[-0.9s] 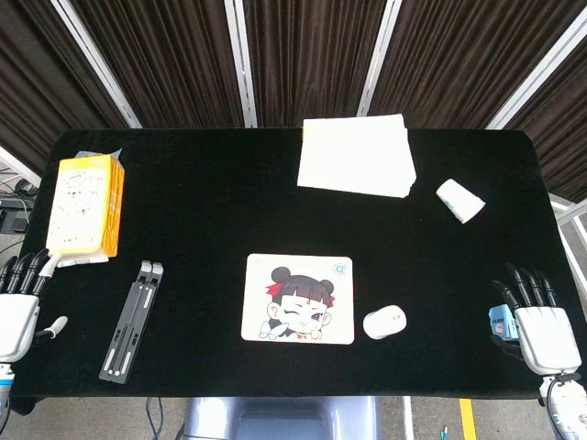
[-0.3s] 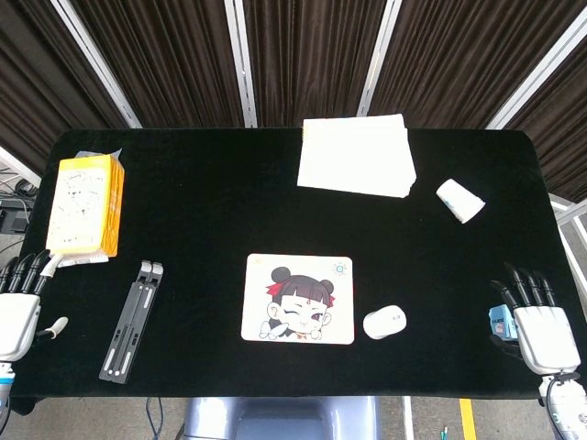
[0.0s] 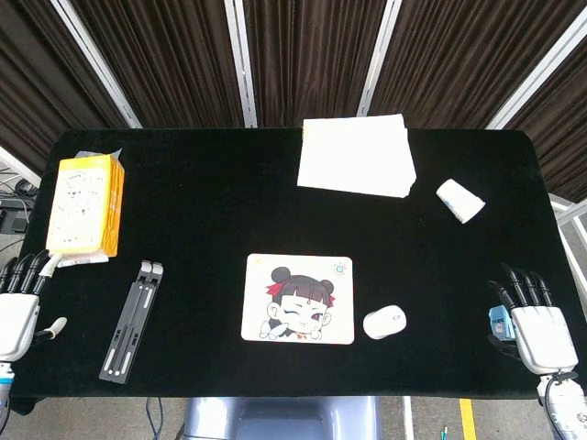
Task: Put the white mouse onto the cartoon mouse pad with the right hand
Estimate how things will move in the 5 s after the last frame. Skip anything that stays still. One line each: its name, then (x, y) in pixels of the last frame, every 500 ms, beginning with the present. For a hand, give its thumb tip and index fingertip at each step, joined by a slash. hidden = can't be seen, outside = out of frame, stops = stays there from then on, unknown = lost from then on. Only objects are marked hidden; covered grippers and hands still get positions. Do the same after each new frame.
white computer mouse: (384, 322) (384, 322) (384, 322) (384, 322) (384, 322) (384, 322) (363, 317) (330, 302) (302, 288) (287, 311) (288, 313)
left robot hand: (64, 319)/(60, 256) (67, 319)/(61, 256) (68, 319)/(64, 256) (68, 319)/(66, 255) (70, 319)/(67, 254) (70, 319)/(68, 254) (71, 319)/(68, 254) stops
right robot hand: (489, 337)/(489, 281) (454, 351)/(448, 300) (408, 353)/(398, 308) (395, 344)/(384, 304) (385, 343)/(375, 304) (384, 339)/(374, 304) (366, 334)/(354, 302) (338, 317)/(321, 288) (309, 302)/(286, 280) (295, 326)/(269, 311) (296, 327)/(271, 314)

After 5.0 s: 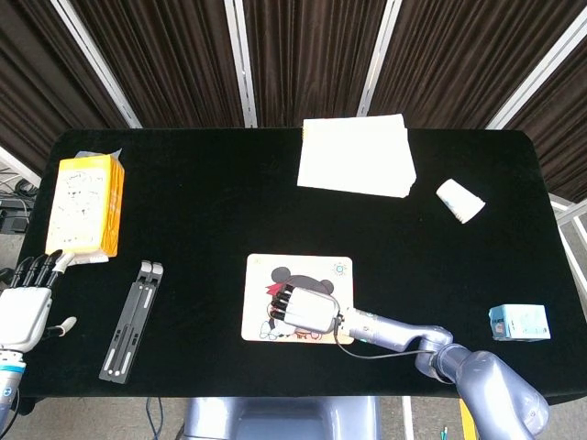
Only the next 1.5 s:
right robot hand: (296, 327)/(271, 314) (299, 325)/(275, 307) (304, 315)/(278, 295) (345, 301)/(322, 272)

